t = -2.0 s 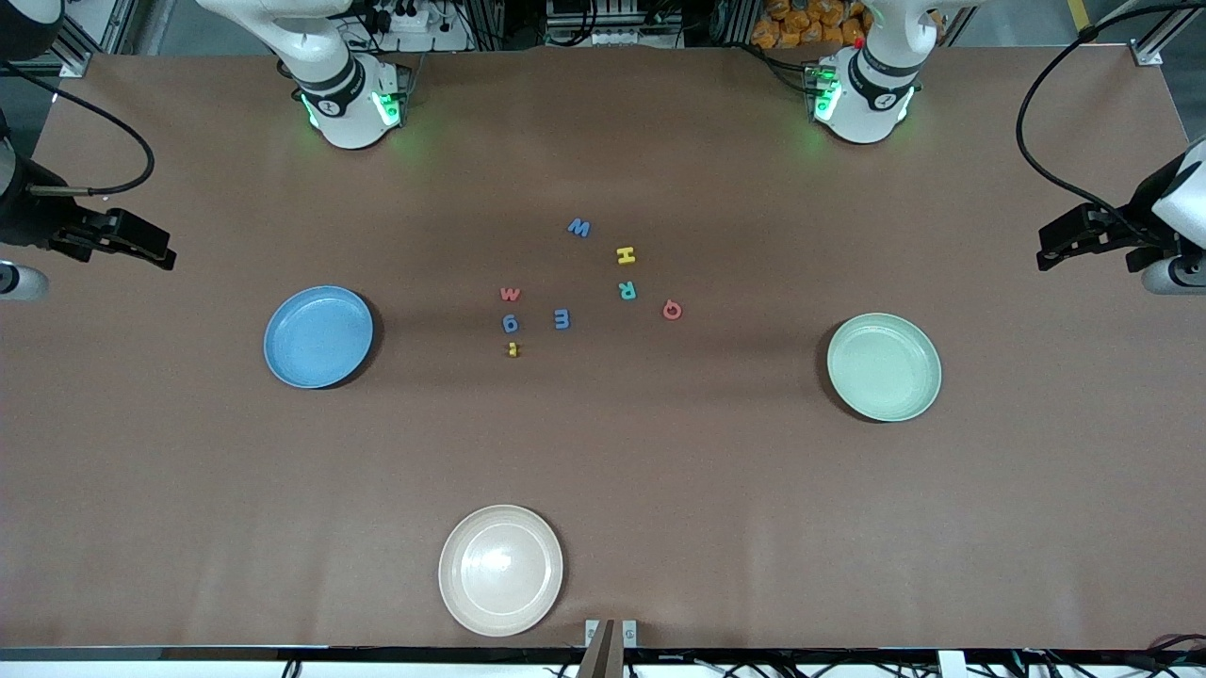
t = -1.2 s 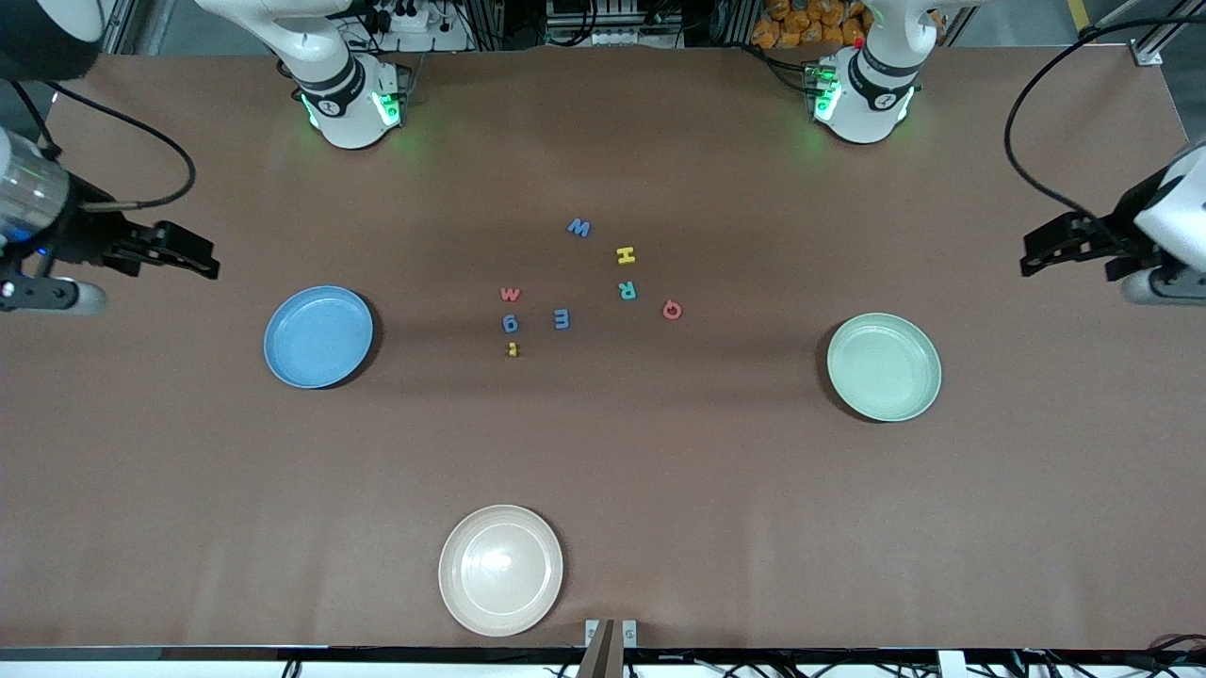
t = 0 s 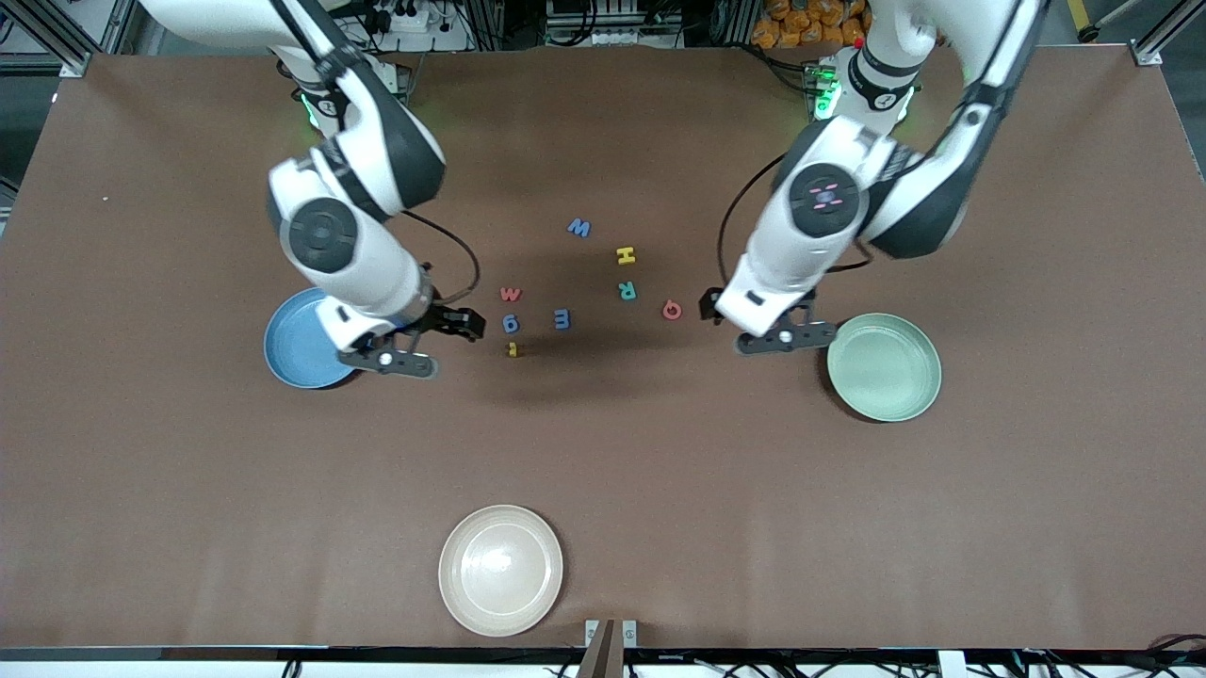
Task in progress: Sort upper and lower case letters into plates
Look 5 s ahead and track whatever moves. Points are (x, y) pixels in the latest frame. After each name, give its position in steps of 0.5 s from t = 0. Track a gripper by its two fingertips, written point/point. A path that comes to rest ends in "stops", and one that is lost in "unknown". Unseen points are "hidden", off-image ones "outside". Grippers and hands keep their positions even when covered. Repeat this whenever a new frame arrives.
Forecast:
robot's left gripper: (716, 321)/(773, 313) (668, 327)/(718, 314) (663, 324)/(709, 311) (658, 317)/(704, 305) (655, 318)/(699, 306) (651, 320)/(693, 308) (658, 321)/(680, 315) (671, 342)/(688, 336) (778, 386)/(797, 380) (869, 386)/(888, 381) (862, 379)/(896, 369)
robot's right gripper: (416, 328)/(471, 336) (449, 344)/(500, 351) (479, 341)/(528, 347) (482, 346)/(529, 351) (488, 347)/(535, 352) (490, 346)/(535, 350) (498, 347)/(528, 351) (512, 349)/(517, 350) (482, 359)/(488, 360) (384, 354)/(390, 354) (327, 343)/(332, 343)

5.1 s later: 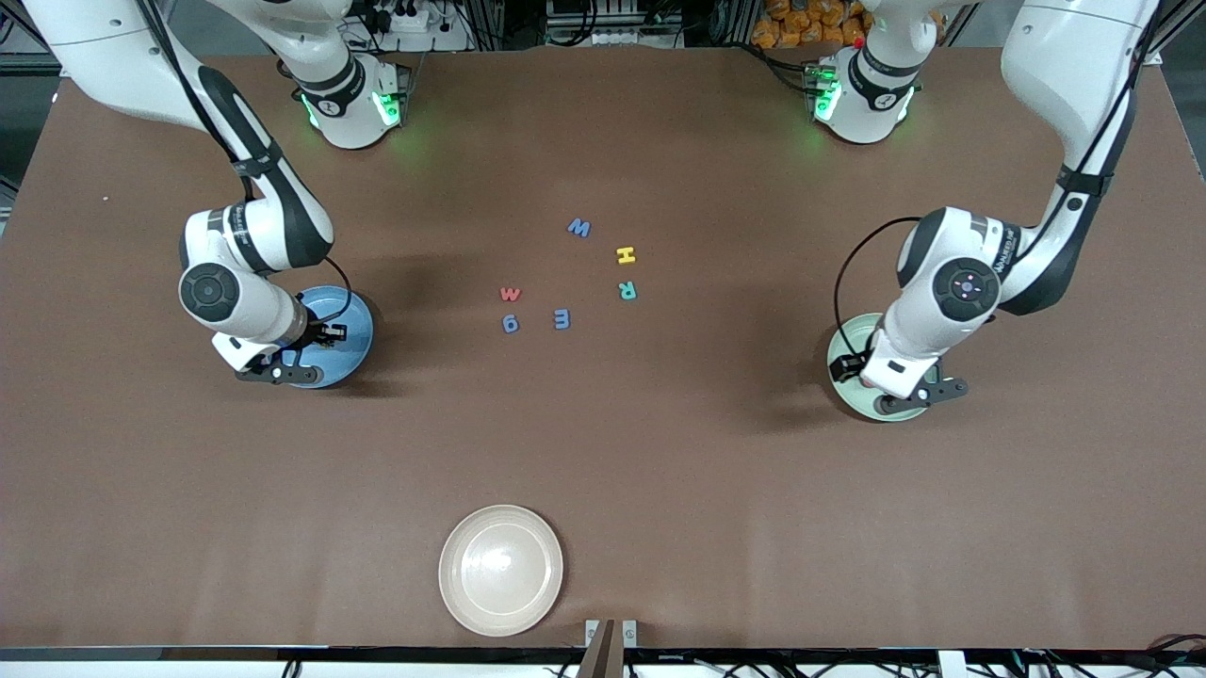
robot's left gripper: (847, 379)/(889, 368) (758, 366)/(809, 353) (690, 331)/(741, 317) (639, 311)/(688, 296) (623, 303)/(670, 289) (617, 298)/(664, 283) (610, 296)/(657, 283) (603, 293)/(648, 282) (603, 299)/(648, 288) (605, 300)/(645, 290) (619, 303)/(632, 299)
robot's right gripper: (324, 341)/(330, 342) (293, 338)/(331, 340) (254, 342)/(310, 348) (287, 345)/(343, 352) (319, 340)/(375, 350) (327, 338)/(382, 350) (347, 328)/(402, 342) (388, 324)/(440, 341) (391, 331)/(441, 351) (393, 331)/(440, 356) (415, 329)/(455, 363)

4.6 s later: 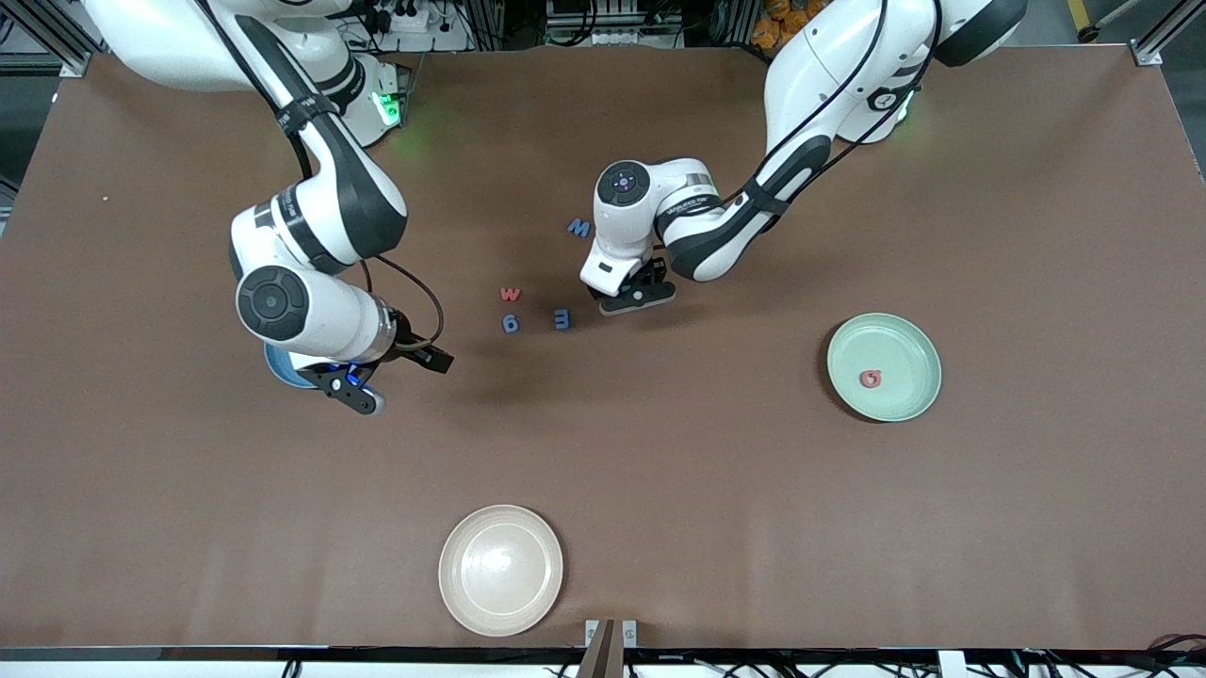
robot's left gripper: (609, 301)/(641, 293) (620, 307)/(633, 303) (669, 348)/(683, 341) (753, 384)/(767, 378) (841, 398)/(856, 392) (900, 386)/(915, 380) (925, 383)/(939, 378) (919, 381)/(933, 375) (900, 383)/(926, 374) (859, 388)/(909, 371) (838, 381)/(892, 365)
robot's right gripper: (397, 331)/(443, 358) (423, 328)/(462, 363) (476, 308)/(511, 344) (490, 300)/(528, 328) (485, 296)/(532, 304) (472, 311)/(520, 303) (476, 327)/(523, 318) (488, 325)/(534, 317) (491, 323)/(534, 316) stops

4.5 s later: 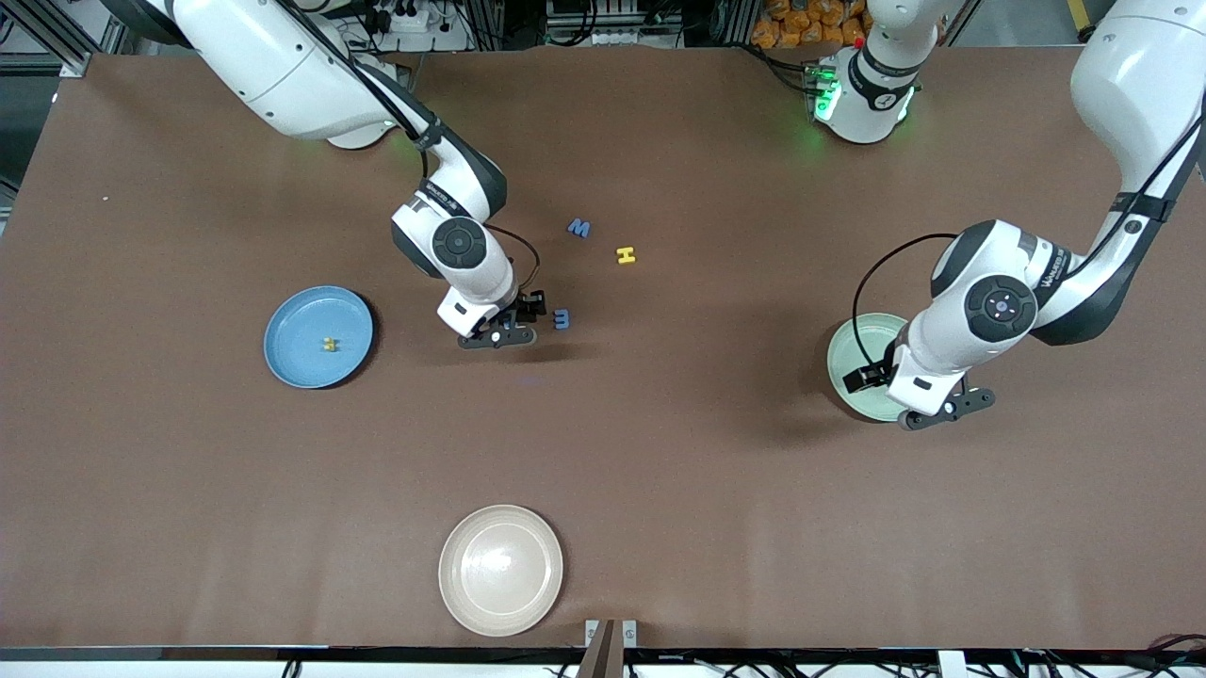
robot's left gripper: (858, 387)/(908, 371) (837, 381)/(890, 364) (821, 376)/(875, 359) (812, 373)/(866, 356) (808, 372)/(862, 354) (796, 368)/(850, 351) (710, 332)/(761, 311) (629, 281)/(678, 262) (598, 262)/(643, 252) (604, 242)/(650, 237) (609, 245)/(650, 242)
robot's right gripper: (496, 321)/(532, 318) (498, 322)/(529, 318) (511, 320)/(525, 319) (512, 321)/(525, 319) (464, 331)/(478, 330) (348, 343)/(362, 343) (326, 332)/(340, 332) (299, 325)/(340, 328) (254, 335)/(304, 346) (280, 339)/(331, 355) (314, 329)/(360, 357)

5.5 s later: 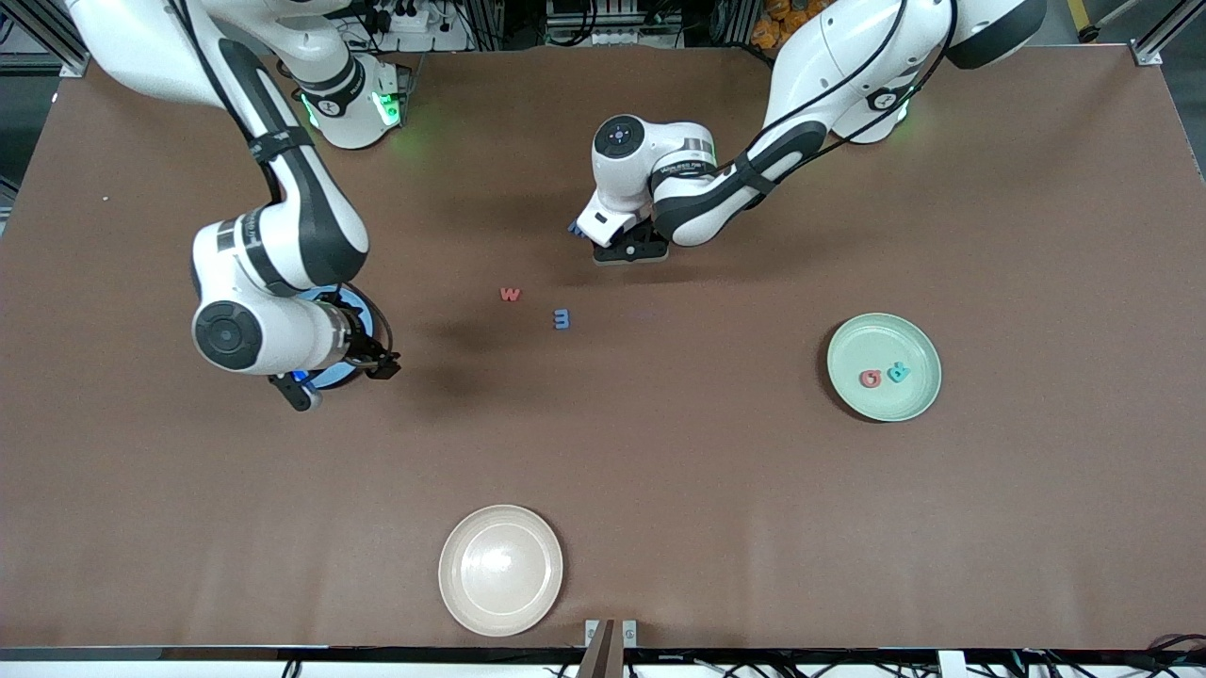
robot's left gripper: (613, 254)/(650, 251) (615, 258)/(644, 255) (616, 258)/(632, 257) (627, 278)/(644, 276) (693, 327)/(712, 323) (801, 359)/(821, 356) (899, 374)/(919, 372) (909, 375)/(929, 373) (897, 375)/(929, 372) (846, 363)/(897, 354) (737, 327)/(785, 310)
robot's right gripper: (358, 314)/(392, 355) (427, 309)/(459, 349) (454, 304)/(483, 345) (462, 297)/(479, 344) (493, 283)/(510, 328) (507, 270)/(523, 312) (505, 260)/(518, 302) (498, 267)/(509, 309) (501, 269)/(512, 310) (504, 274)/(513, 310) (506, 279)/(514, 307)

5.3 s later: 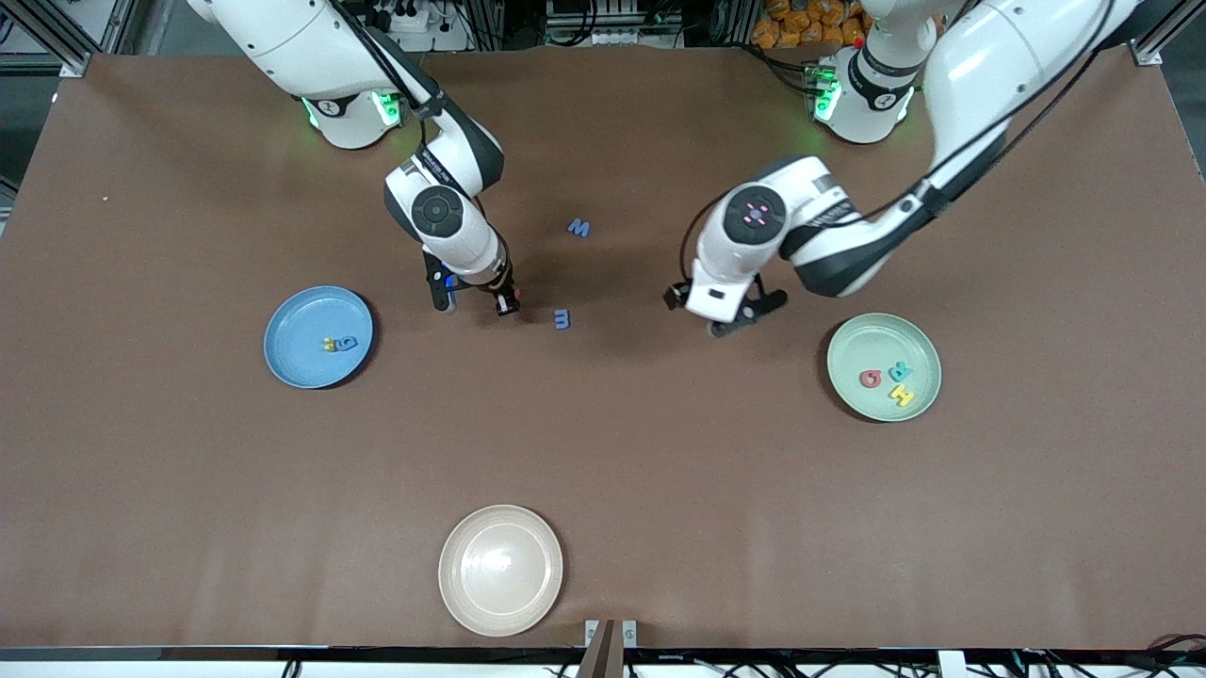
red letter w: (509, 294) (509, 294) hidden hidden hidden hidden hidden (352, 318) (352, 318) hidden (352, 318)
blue capital letter M: (579, 228) (579, 228) (579, 228) hidden hidden (579, 228) (579, 230) (586, 249) (632, 300) (688, 341) hidden
robot's left gripper: (678, 302)/(722, 279) (613, 275)/(648, 246) (591, 252)/(619, 218) (576, 252)/(601, 217) (570, 249)/(593, 214) (567, 246)/(588, 211) (569, 245)/(582, 222) (575, 250)/(583, 238) (616, 304)/(628, 292) (711, 357)/(726, 346) (810, 385)/(826, 374)
robot's right gripper: (508, 285)/(514, 305) (509, 290)/(512, 303) (500, 294)/(504, 307) (466, 308)/(471, 321) (383, 312)/(393, 323) (316, 319)/(327, 327) (315, 317)/(336, 331) (311, 315)/(353, 338) (333, 328)/(381, 342) (403, 333)/(455, 334) (483, 332)/(534, 319)

